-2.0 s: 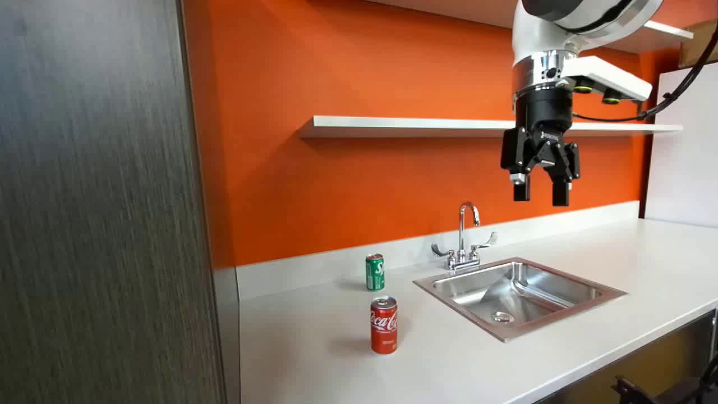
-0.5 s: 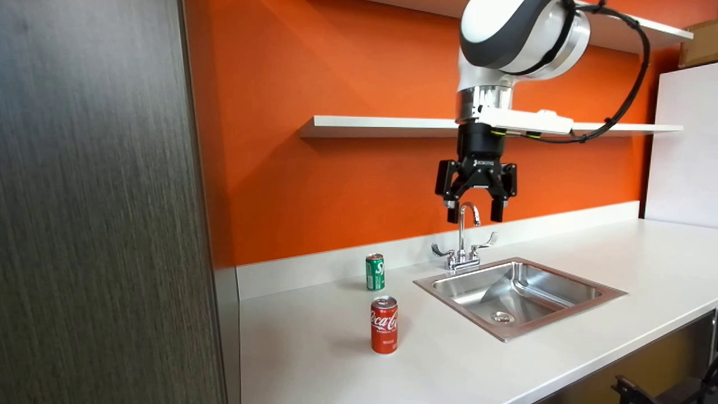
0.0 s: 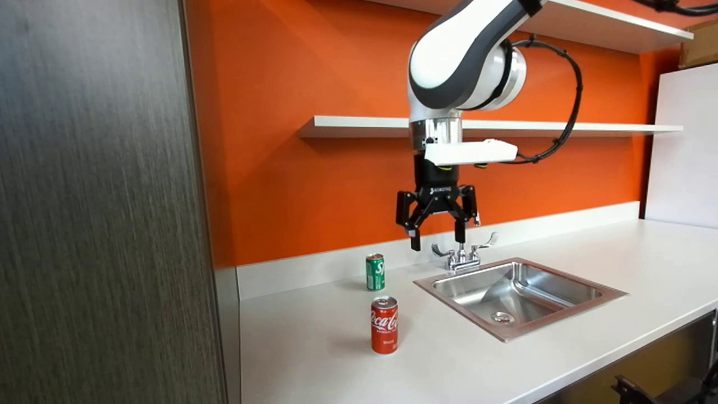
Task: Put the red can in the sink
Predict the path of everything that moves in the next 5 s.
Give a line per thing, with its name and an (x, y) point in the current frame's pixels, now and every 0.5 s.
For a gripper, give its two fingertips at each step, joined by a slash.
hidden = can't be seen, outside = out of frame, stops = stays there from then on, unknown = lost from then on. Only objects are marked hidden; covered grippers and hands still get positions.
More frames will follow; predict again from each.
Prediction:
red Coca-Cola can: (384, 325) (384, 325) (384, 325) (384, 325) (384, 325) (384, 325) (384, 325) (384, 325) (384, 325) (385, 315) (395, 295)
gripper: (458, 241)/(419, 249) (429, 263)/(392, 274) (412, 286)/(375, 296) (408, 296)/(371, 305) (407, 300)/(371, 308) (404, 304)/(368, 312) (403, 308)/(367, 316) (402, 311)/(366, 319) (397, 318)/(373, 323) (397, 313)/(373, 318) (398, 287)/(374, 292)

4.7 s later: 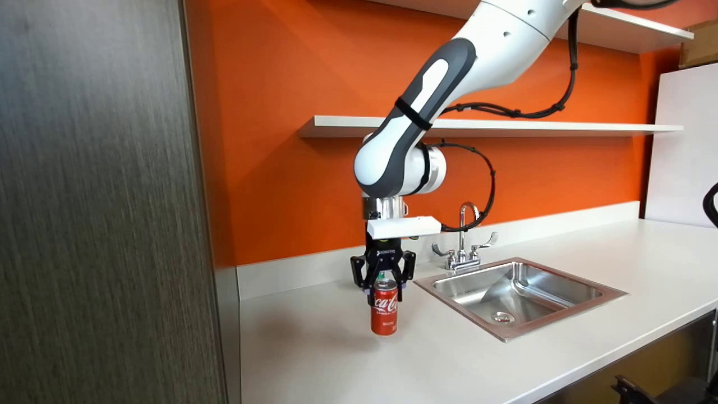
red Coca-Cola can: (385, 307) (404, 285) (424, 262) (468, 257) (492, 276) (497, 298) (497, 306) (498, 313) stops
gripper: (397, 301)/(373, 306) (401, 279)/(378, 283) (433, 258)/(410, 258) (481, 255)/(459, 252) (506, 275)/(483, 271) (510, 297)/(487, 293) (511, 309)/(489, 306) (511, 317)/(489, 313) (511, 318)/(489, 314) (516, 314)/(483, 309) (515, 299)/(482, 294)

